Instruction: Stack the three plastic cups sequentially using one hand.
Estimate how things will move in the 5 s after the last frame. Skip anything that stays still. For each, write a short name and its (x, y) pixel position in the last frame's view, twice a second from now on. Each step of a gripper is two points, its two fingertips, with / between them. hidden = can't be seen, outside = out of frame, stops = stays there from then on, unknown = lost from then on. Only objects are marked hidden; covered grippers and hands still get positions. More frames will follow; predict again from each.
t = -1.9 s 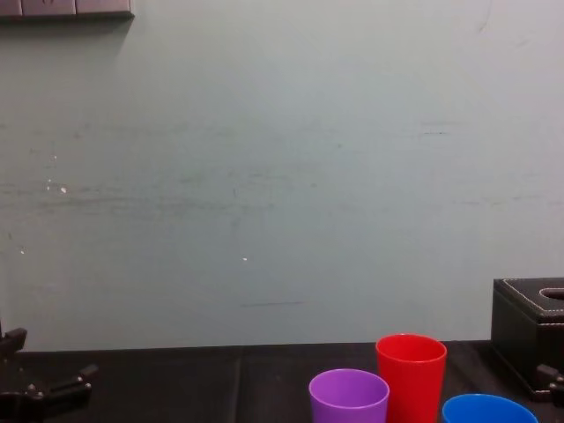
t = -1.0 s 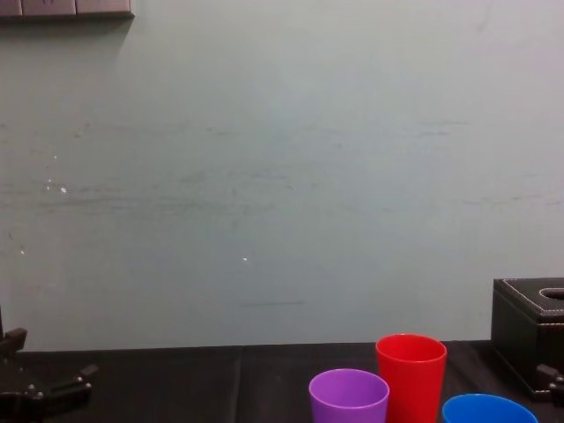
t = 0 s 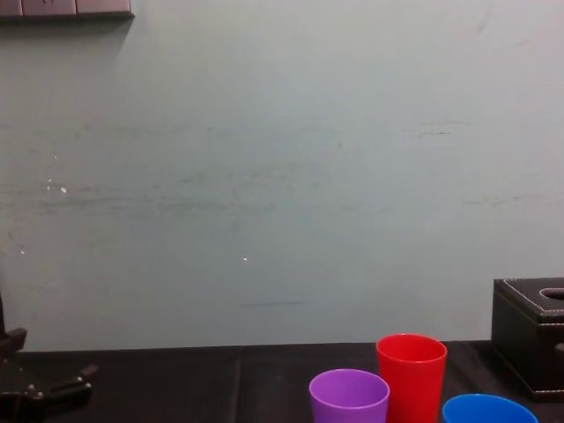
blue plastic cup: (485, 421) (485, 421) (485, 421) (485, 421) (484, 421) (483, 421) (482, 421) (473, 380) (447, 317) (424, 294) (411, 299)
right gripper: (560, 354)/(562, 332) outside outside (464, 421)/(531, 411) (455, 421)/(522, 410) (444, 421)/(510, 410) (439, 421)/(504, 400) (428, 365)/(495, 343) (405, 293)/(470, 275) (385, 271)/(446, 255) (374, 277)/(433, 262)

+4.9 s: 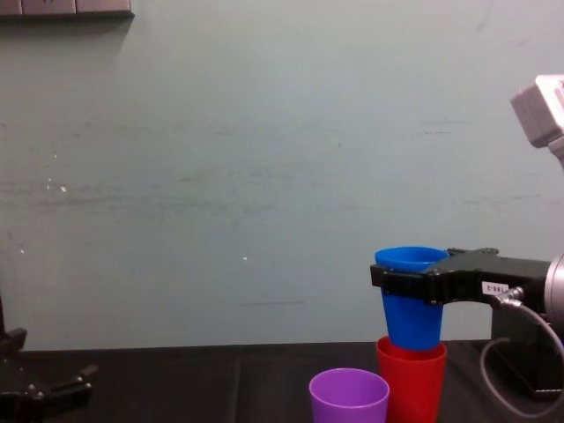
blue plastic cup: (412, 297) (407, 306) (406, 325) (408, 337) (410, 349) (411, 356) (412, 363) (412, 369) stops
right gripper: (375, 275)/(434, 260) (370, 285)/(429, 269) (369, 305)/(427, 289) (372, 318)/(430, 301) (375, 331)/(433, 313) (374, 336)/(427, 317) (377, 323)/(432, 301) (394, 322)/(451, 297) (426, 382)/(486, 355) (391, 421)/(456, 401) (345, 421)/(413, 401)

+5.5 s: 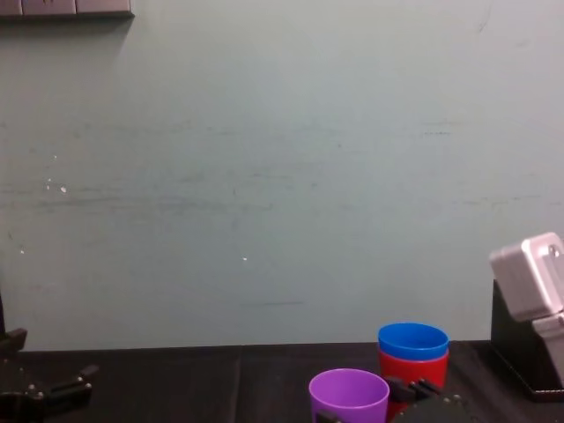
purple plastic cup: (349, 421) (348, 421) (347, 421) (348, 421) (359, 387) (381, 300) (408, 263) (414, 274) (412, 287) (410, 306) (409, 324)
right gripper: (321, 421)/(389, 389) (314, 417)/(380, 388) (308, 412)/(372, 387) (308, 407)/(371, 384) (319, 364)/(383, 344) (343, 271)/(407, 258) (372, 235)/(433, 226) (379, 247)/(439, 237) (377, 262)/(436, 251) (375, 281)/(433, 271) (373, 301)/(431, 289)

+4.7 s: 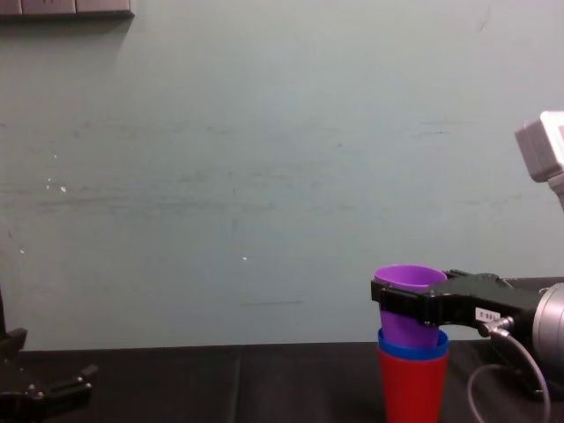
purple plastic cup: (411, 314) (408, 330) (410, 341) (411, 344) (412, 352) (412, 358) stops
right gripper: (375, 290)/(434, 279) (372, 308)/(429, 296) (375, 320)/(432, 307) (374, 323)/(432, 309) (382, 320)/(443, 304) (407, 327)/(472, 309) (457, 349)/(529, 331) (483, 371)/(559, 353) (487, 379)/(562, 360) stops

